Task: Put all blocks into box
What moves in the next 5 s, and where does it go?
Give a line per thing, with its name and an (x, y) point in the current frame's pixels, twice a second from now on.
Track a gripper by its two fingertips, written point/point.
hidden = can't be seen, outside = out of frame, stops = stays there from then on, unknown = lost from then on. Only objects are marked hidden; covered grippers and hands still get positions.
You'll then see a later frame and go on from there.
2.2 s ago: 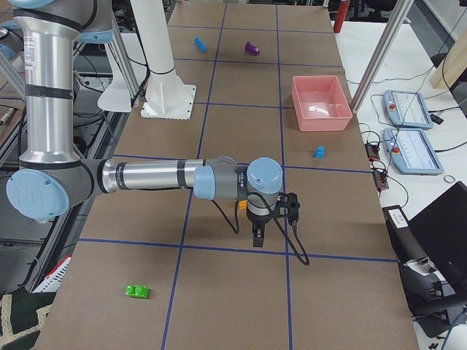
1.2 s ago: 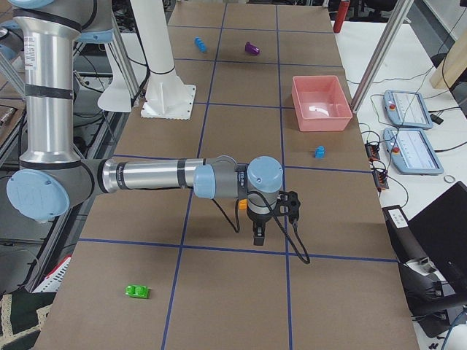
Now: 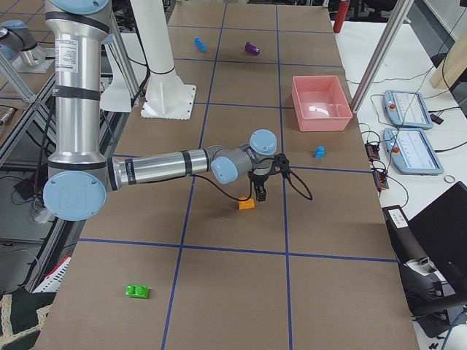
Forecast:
orange block: (247, 203) (246, 203) (246, 202) (250, 193) (263, 163) (285, 125) (303, 97) (312, 90) (314, 95) (312, 106) (311, 112)
purple block: (252, 49) (252, 49) (252, 49) (252, 49) (252, 49) (252, 49) (252, 49) (252, 49) (250, 46) (247, 42) (258, 40)
robot's left gripper: outside/(266, 3) outside/(266, 3) outside/(266, 3) (269, 2)/(266, 6) (269, 17)/(266, 22) (264, 33)/(259, 39) (258, 44)/(253, 51) (257, 47)/(253, 53) (252, 47)/(250, 50) (247, 44)/(245, 46) (263, 38)/(261, 40)
robot's right gripper: (253, 179)/(258, 199) (245, 188)/(249, 207) (243, 198)/(246, 213) (246, 195)/(248, 202) (262, 162)/(263, 169) (286, 120)/(287, 127) (303, 94)/(303, 100) (311, 87)/(311, 92) (317, 90)/(317, 95) (317, 89)/(317, 95) (323, 85)/(325, 100)

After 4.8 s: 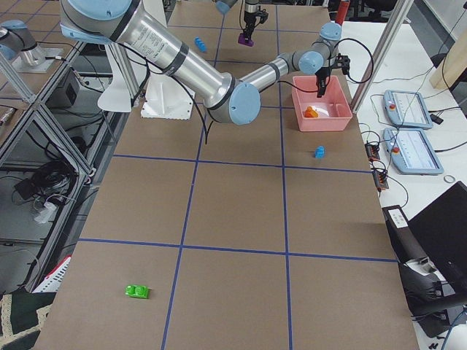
purple block: (246, 40) (271, 40) (291, 43) (302, 52) (314, 61) (313, 63) (312, 68) (310, 87) (309, 104) stops
small blue block: (319, 152) (319, 152) (319, 152) (319, 152) (319, 152) (321, 151) (327, 144) (331, 115) (334, 89) (327, 92) (322, 96)
robot's left gripper: (252, 41)/(250, 44) (279, 38)/(278, 40) (306, 49)/(307, 50) (318, 56)/(319, 59) (317, 61)/(317, 63) (316, 63)/(316, 65) (315, 69)/(315, 72) (316, 69)/(319, 75) (316, 54)/(320, 59) (281, 32)/(280, 38) (247, 26)/(242, 33)
robot's right gripper: (319, 85)/(320, 98) (324, 98)/(328, 113) (320, 123)/(326, 137) (319, 141)/(325, 154) (316, 152)/(322, 165) (319, 152)/(322, 157) (328, 140)/(330, 145) (340, 110)/(342, 116) (332, 88)/(333, 93) (324, 90)/(325, 95) (322, 95)/(323, 100)

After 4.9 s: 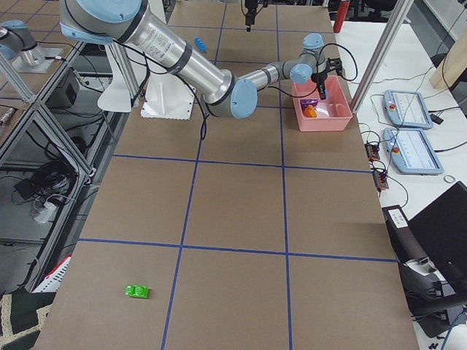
small blue block: (322, 95) (324, 101) (326, 108) (328, 114) stops
long blue block: (200, 44) (200, 44) (200, 44) (200, 44) (200, 44) (200, 45) (199, 44) (196, 41) (215, 40) (234, 39) (257, 39)
robot's left gripper: (252, 27)/(249, 33) (228, 34)/(220, 41) (214, 41)/(205, 48) (208, 40)/(199, 47) (207, 43)/(198, 49) (206, 43)/(196, 49) (202, 46)/(195, 49) (199, 43)/(196, 45) (203, 38)/(200, 40) (226, 40)/(224, 42) (260, 39)/(259, 41)
robot's right gripper: (322, 95)/(323, 99) (323, 86)/(323, 99) (324, 81)/(324, 94) (314, 73)/(315, 84) (310, 83)/(315, 94) (310, 83)/(316, 94) (310, 84)/(316, 95) (310, 86)/(317, 97) (286, 125)/(295, 139) (245, 174)/(252, 193) (207, 211)/(212, 233)

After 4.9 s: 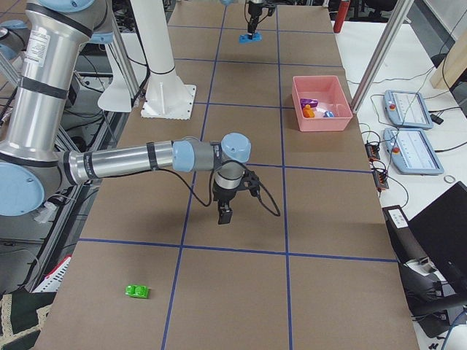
long blue block: (250, 38) (283, 44) (307, 48) (314, 50) (318, 56) (322, 62) (323, 77) (320, 89) stops
green block: (137, 292) (137, 292) (137, 292) (137, 292) (146, 286) (158, 278) (181, 259) (235, 208) (278, 161) (298, 134) (318, 107)
robot's left gripper: (253, 39)/(252, 41) (287, 45)/(286, 47) (310, 47)/(311, 50) (315, 49)/(316, 51) (319, 52)/(320, 54) (322, 59)/(323, 62) (323, 71)/(325, 74) (311, 57)/(314, 63) (287, 34)/(286, 42) (269, 23)/(266, 32) (264, 18)/(259, 27)
robot's right gripper: (214, 204)/(219, 225) (178, 248)/(182, 273) (150, 274)/(151, 301) (133, 280)/(131, 307) (143, 284)/(142, 295) (158, 274)/(157, 284) (193, 242)/(192, 252) (253, 189)/(253, 199) (299, 129)/(300, 136) (322, 98)/(324, 104) (324, 95)/(326, 100)

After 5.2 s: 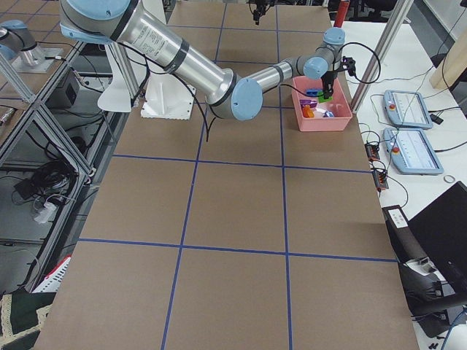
robot's left gripper: (263, 17)/(257, 26) (262, 16)/(256, 25) (266, 5)/(260, 14) outside/(260, 3) outside outside outside stops
robot's right gripper: (324, 94)/(326, 99) (327, 84)/(330, 97) (332, 95)/(337, 111) (315, 155)/(324, 175) (265, 217)/(270, 242) (256, 227)/(259, 253) (252, 223)/(254, 249) (251, 220)/(251, 246) (246, 215)/(246, 241) (240, 221)/(242, 248) (244, 222)/(248, 249)

